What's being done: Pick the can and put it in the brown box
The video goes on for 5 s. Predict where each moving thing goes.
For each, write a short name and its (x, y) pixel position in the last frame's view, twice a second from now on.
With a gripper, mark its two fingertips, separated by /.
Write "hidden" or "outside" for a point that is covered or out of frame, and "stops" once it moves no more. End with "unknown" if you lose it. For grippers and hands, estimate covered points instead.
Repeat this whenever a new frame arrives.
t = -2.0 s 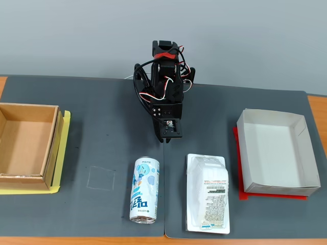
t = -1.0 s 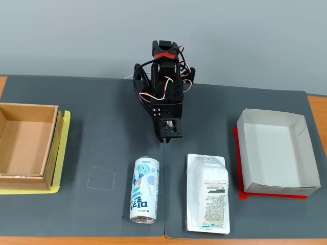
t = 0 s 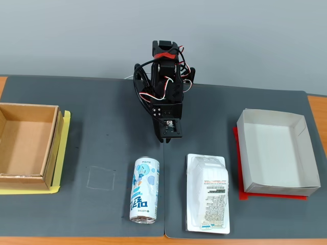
white and blue drink can: (145, 190) (145, 190) (145, 190) (145, 190) (145, 190) (145, 190) (145, 190) (145, 190) (145, 190) (147, 190) (129, 179)
gripper: (165, 144)/(163, 144) (165, 144)/(163, 144) (167, 145)/(165, 145) (167, 155)/(164, 155) (156, 172)/(129, 169) (157, 185)/(128, 181) (158, 190)/(129, 187) (157, 195)/(128, 192) (157, 194)/(129, 191) (155, 197)/(140, 195) (154, 197)/(140, 195)

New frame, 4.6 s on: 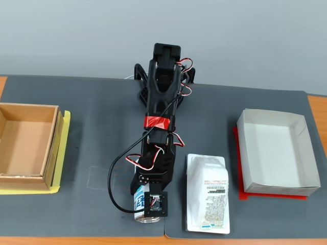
white and blue drink can: (147, 190) (125, 177) (103, 163) (42, 122) (11, 119) (6, 124) (6, 129) (13, 144) (13, 146) (15, 146) (16, 146)
gripper: (155, 196)/(140, 195) (155, 195)/(141, 194) (112, 174)/(95, 172) (44, 127)/(27, 122) (15, 128)/outside (8, 132)/outside (10, 135)/outside (25, 137)/(16, 134) (60, 135)/(55, 133) (110, 127)/(105, 125) (145, 136)/(140, 135)

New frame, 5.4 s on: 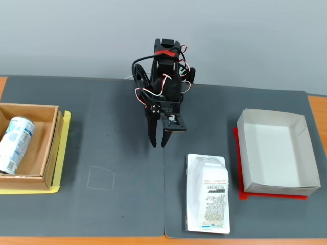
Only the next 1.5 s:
gripper: (161, 148)/(156, 148) (169, 151)/(165, 151) (167, 145)/(163, 145) (167, 145)/(163, 144)

